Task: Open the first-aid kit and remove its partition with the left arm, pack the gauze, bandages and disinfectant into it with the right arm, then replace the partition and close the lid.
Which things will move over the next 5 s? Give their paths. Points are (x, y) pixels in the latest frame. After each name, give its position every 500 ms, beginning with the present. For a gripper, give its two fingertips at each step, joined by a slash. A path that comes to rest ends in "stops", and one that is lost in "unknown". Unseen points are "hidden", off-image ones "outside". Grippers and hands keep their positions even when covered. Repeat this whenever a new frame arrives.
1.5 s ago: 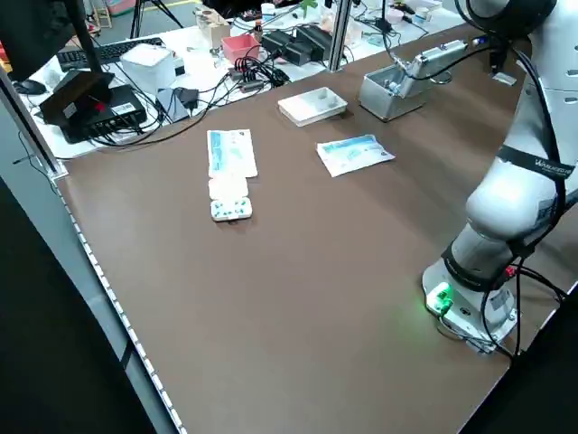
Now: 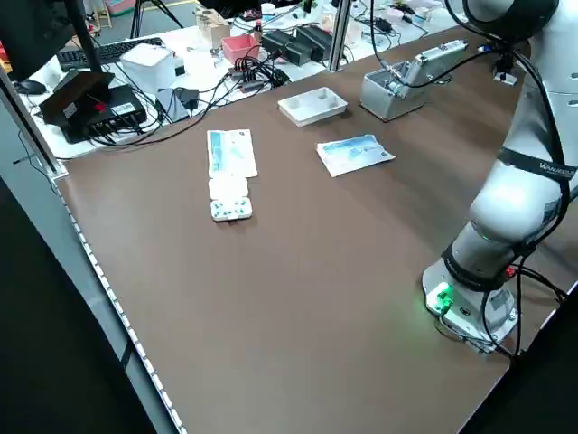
small white bandage packet: (505, 79) (503, 77) (500, 76) (494, 72) (471, 60) (437, 58) (407, 58) (401, 69) (396, 79) (392, 87) (392, 87)
right gripper: (496, 79)/(504, 79) (495, 77)/(502, 77) (495, 75)/(501, 75) (491, 71)/(495, 71) (469, 57)/(472, 57) (437, 56)/(441, 56) (410, 56)/(415, 56) (409, 55)/(418, 56) (408, 55)/(420, 56) (407, 54)/(423, 56) outside

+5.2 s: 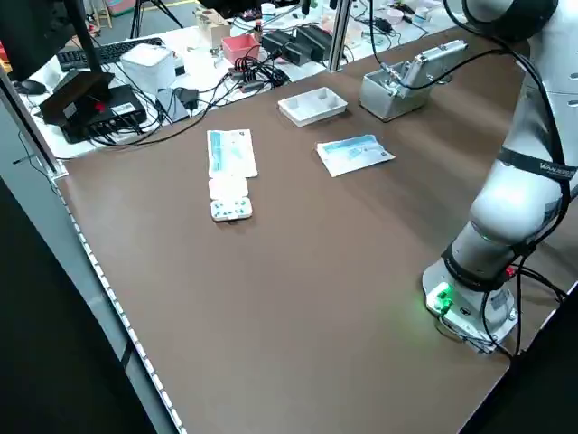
right gripper: outside outside outside outside outside (522, 57)/(533, 58) (517, 62)/(530, 63) (516, 64)/(529, 65) (515, 66)/(528, 67) stops

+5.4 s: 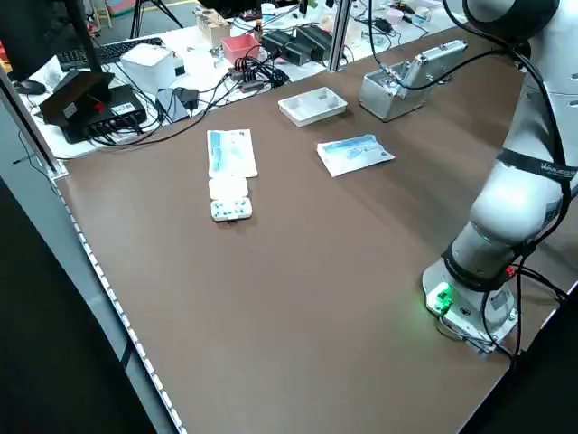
small white bandage packet: (523, 66) (508, 61) (487, 57) (455, 54) (423, 50) (408, 61) (399, 76) (392, 85) stops
left gripper: (303, 14)/(326, 7) (304, 14)/(327, 7) (305, 14)/(328, 8) (307, 14)/(329, 8) (308, 15)/(331, 9) (311, 16)/(333, 10) (312, 20)/(335, 13) (311, 38)/(333, 32) (309, 65)/(330, 58) (307, 95)/(327, 86) (306, 107)/(324, 98)
right gripper: (518, 68)/(523, 68) (501, 61)/(506, 61) (479, 55)/(484, 55) (449, 49)/(454, 49) (419, 43)/(423, 43) (406, 55)/(411, 55) (400, 71)/(406, 72) (396, 71)/(407, 74) outside outside outside

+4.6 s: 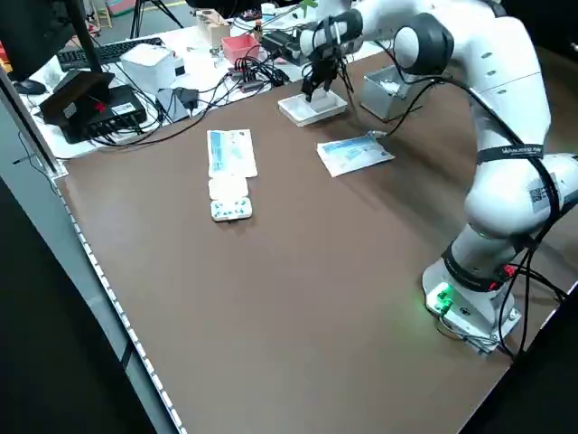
white plastic partition tray: (312, 106) (312, 106) (312, 106) (312, 106) (313, 106) (313, 105) (313, 86) (313, 68) (330, 57) (356, 53) (382, 51)
left gripper: (307, 100)/(326, 91) (305, 109)/(324, 100) (305, 114)/(321, 106) (308, 115)/(318, 109) (309, 114)/(316, 111) (310, 112)/(314, 109) (311, 93)/(315, 90) (313, 74)/(317, 71) (329, 63)/(333, 60) (354, 58)/(358, 56) (380, 57)/(384, 54)

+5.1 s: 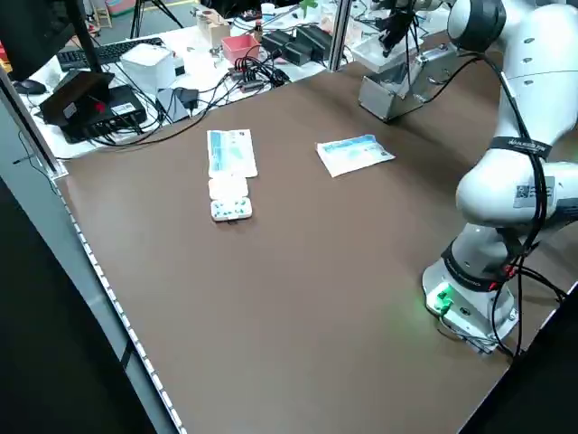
white plastic partition tray: (386, 51) (390, 56) (394, 62) (397, 68) (397, 73) (397, 77) stops
left gripper: (384, 57)/(387, 54) (388, 62)/(392, 59) (392, 67)/(396, 64) (396, 71)/(399, 69) (396, 76)/(400, 73) (396, 81)/(400, 78) (396, 83)/(400, 80) (392, 70)/(402, 64) (388, 56)/(403, 47) (402, 35)/(420, 25) (431, 32)/(445, 26)

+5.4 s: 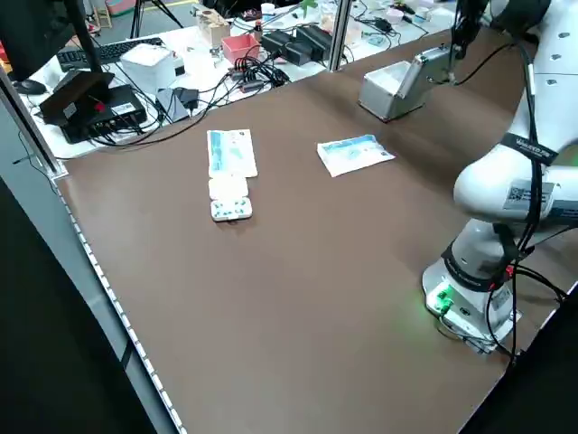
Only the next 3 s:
silver first-aid kit lid: (432, 68) (420, 69) (408, 71) (403, 71) stops
left gripper: (457, 59)/(461, 57) (438, 49)/(442, 47) (419, 40)/(422, 37) outside outside outside outside

